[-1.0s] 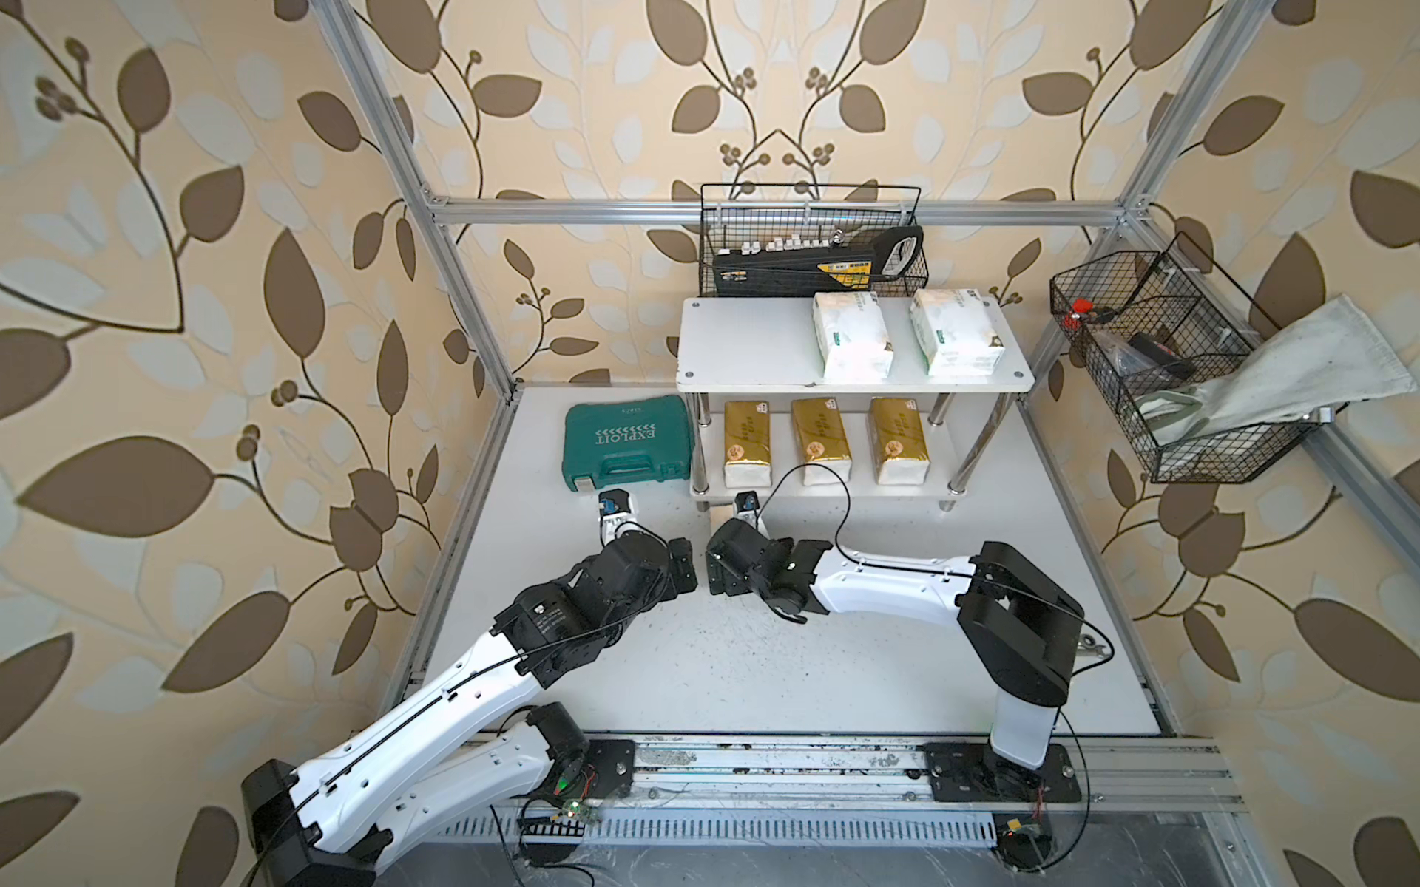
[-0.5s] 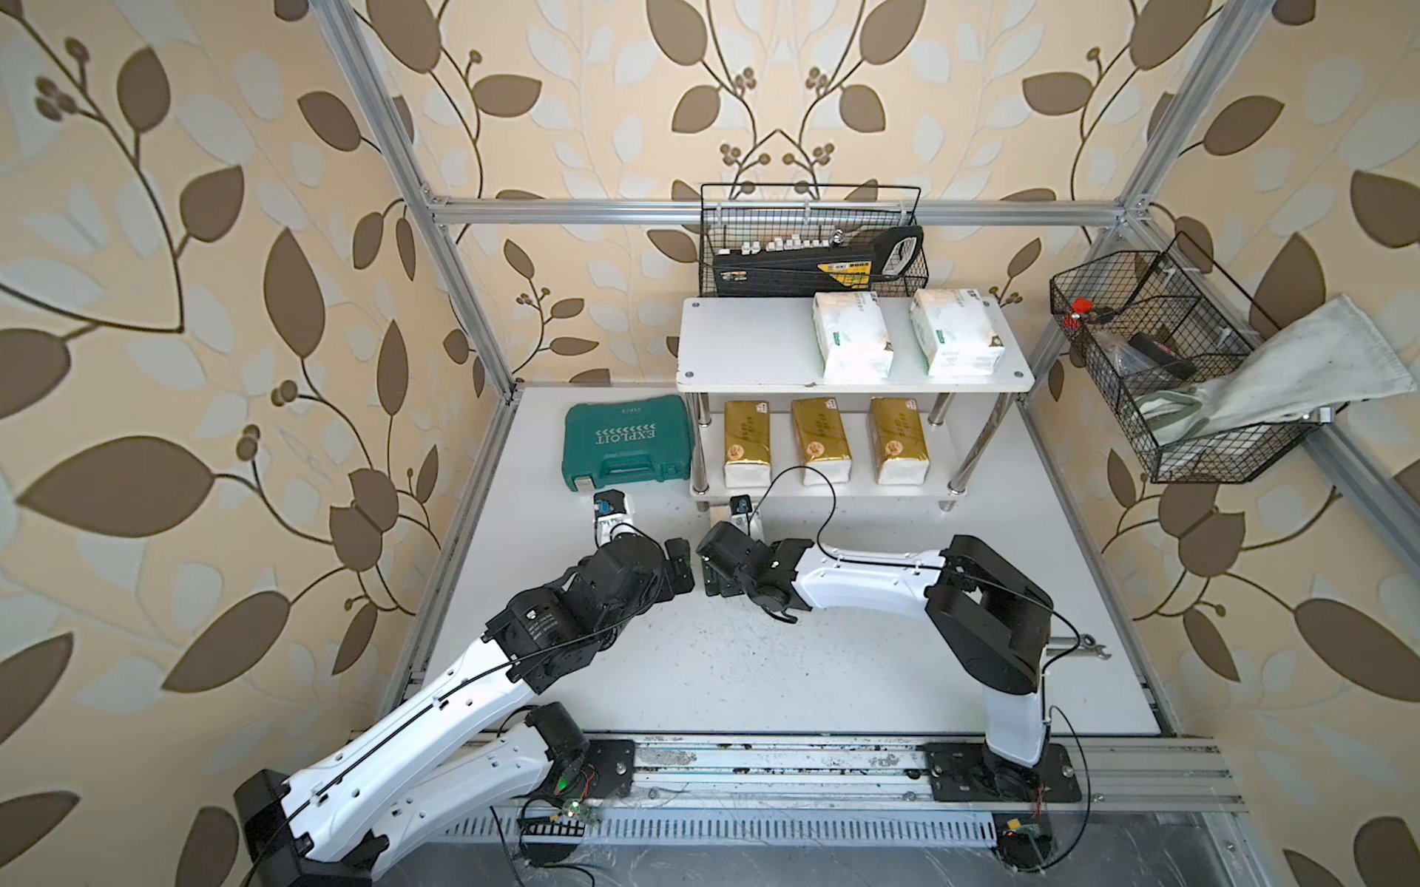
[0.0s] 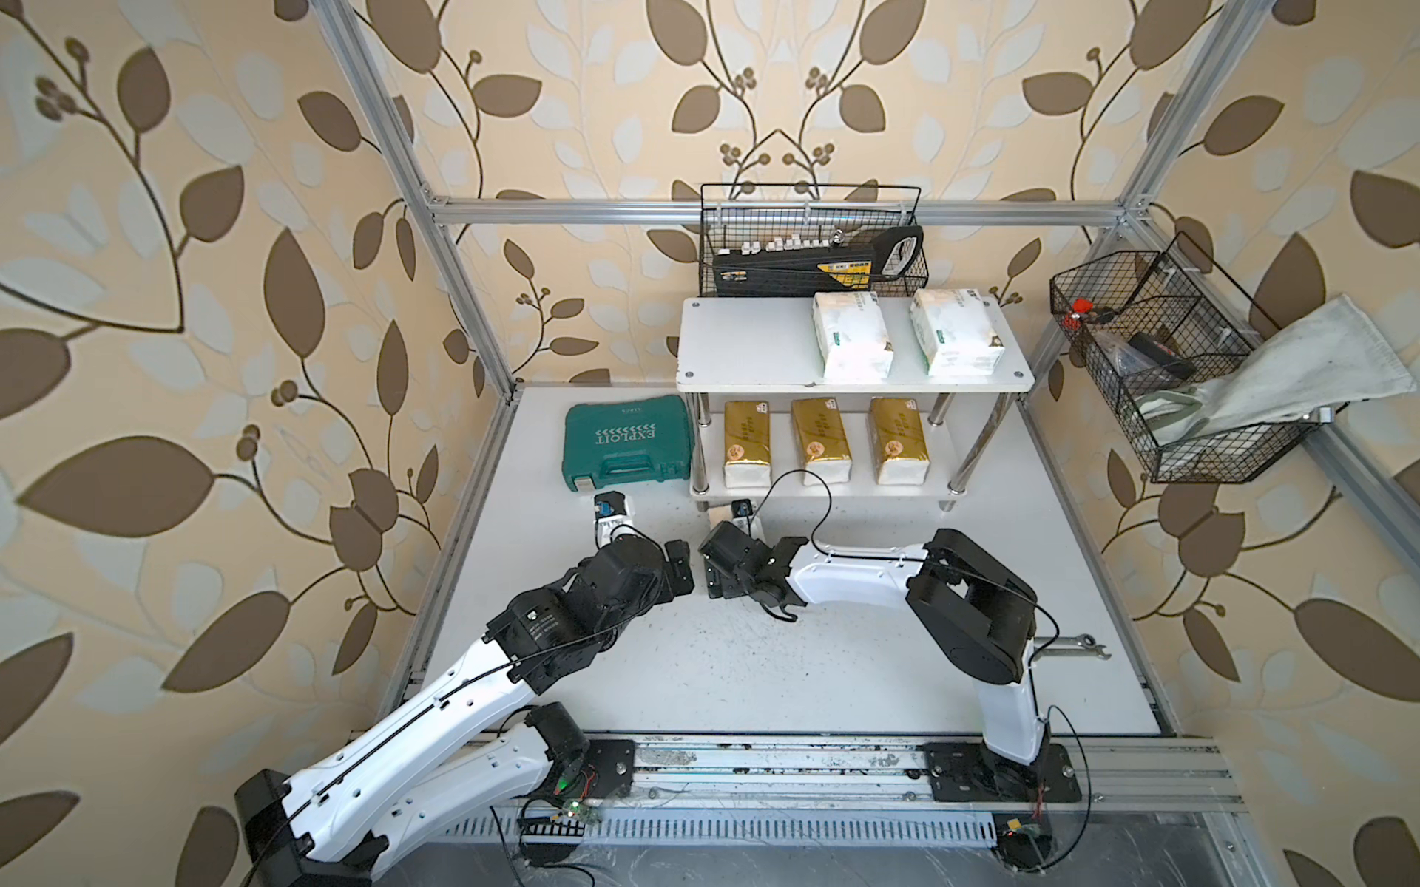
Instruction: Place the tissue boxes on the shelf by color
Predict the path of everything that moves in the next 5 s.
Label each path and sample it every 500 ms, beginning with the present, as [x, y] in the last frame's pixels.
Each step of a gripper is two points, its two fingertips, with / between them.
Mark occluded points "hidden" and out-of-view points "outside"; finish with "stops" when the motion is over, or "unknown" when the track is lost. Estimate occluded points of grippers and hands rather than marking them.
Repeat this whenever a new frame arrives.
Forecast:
white tissue pack: [730, 541] [734, 543] [745, 559] [741, 515] [730, 419] [734, 344] [752, 310] [734, 324] [730, 330] [719, 339] [724, 342]
robot's left gripper: [625, 559]/[685, 547] [625, 558]/[685, 547] [630, 533]/[691, 521] [635, 477]/[700, 465] [622, 405]/[696, 396] [615, 402]/[690, 393] [623, 425]/[696, 417] [623, 443]/[693, 431] [622, 448]/[691, 434] [623, 449]/[692, 436] [613, 433]/[682, 418]
robot's right gripper: [717, 571]/[769, 563] [725, 577]/[770, 569] [743, 599]/[787, 586] [732, 565]/[779, 550] [708, 472]/[761, 460] [714, 388]/[769, 385] [731, 351]/[784, 353] [718, 353]/[774, 353] [709, 355]/[771, 354] [699, 359]/[762, 355] [717, 335]/[783, 333]

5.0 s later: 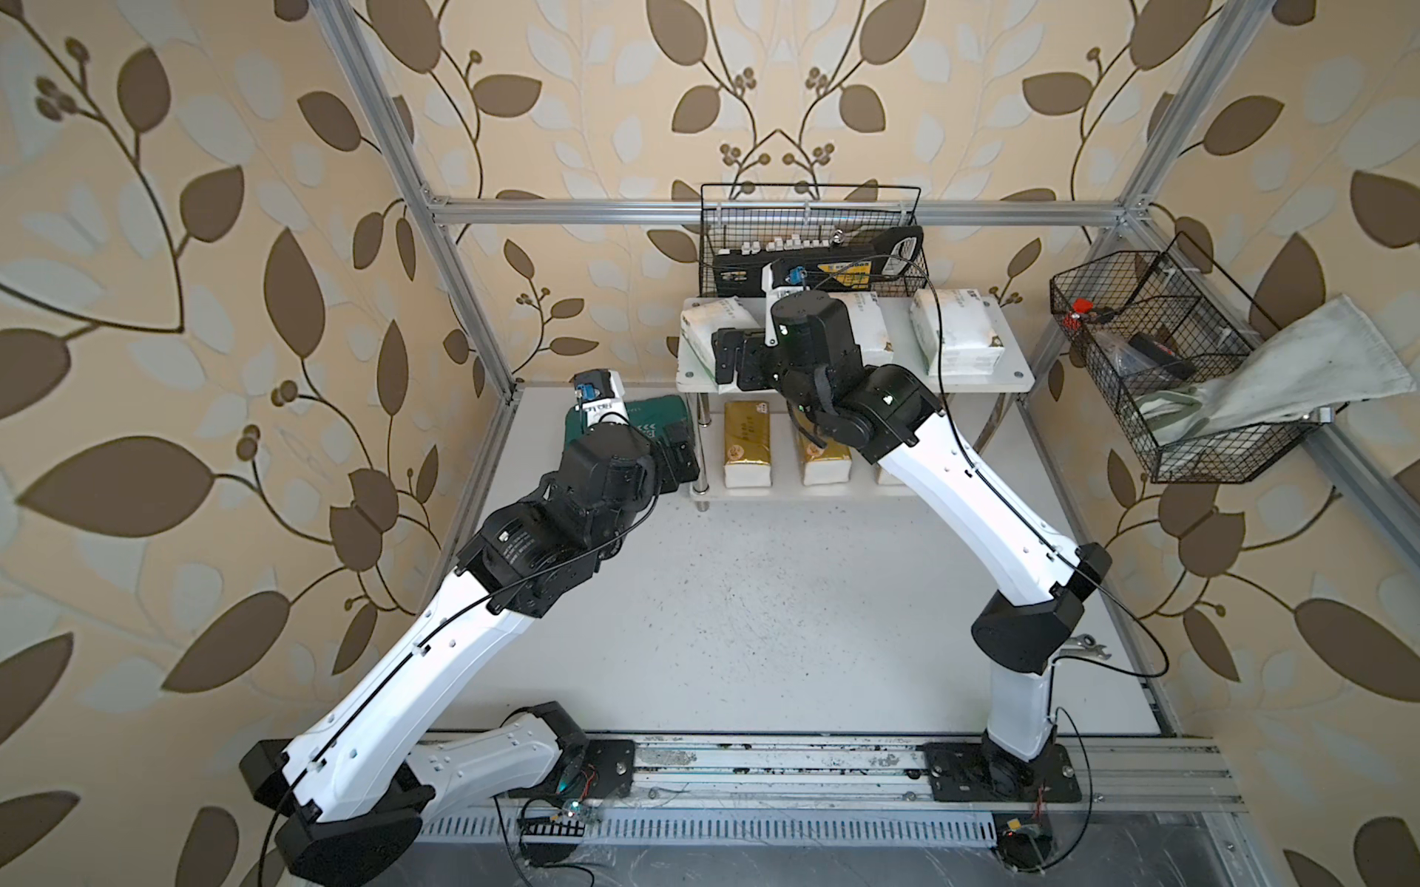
robot's left gripper: [615, 438]/[684, 424] [594, 361]/[661, 341] [629, 360]/[690, 344] [649, 331]/[709, 314] [645, 329]/[706, 315] [579, 375]/[647, 359] [571, 454]/[637, 447] [549, 479]/[613, 472] [519, 510]/[577, 495] [542, 522]/[596, 512] [544, 524]/[596, 515]
robot's right gripper: [715, 338]/[781, 335] [779, 344]/[847, 342] [837, 380]/[903, 380] [834, 411]/[898, 410] [788, 427]/[846, 423] [816, 429]/[873, 425] [959, 455]/[1032, 465] [975, 487]/[1045, 506] [984, 500]/[1050, 517] [967, 502]/[1028, 519] [923, 510]/[980, 515]

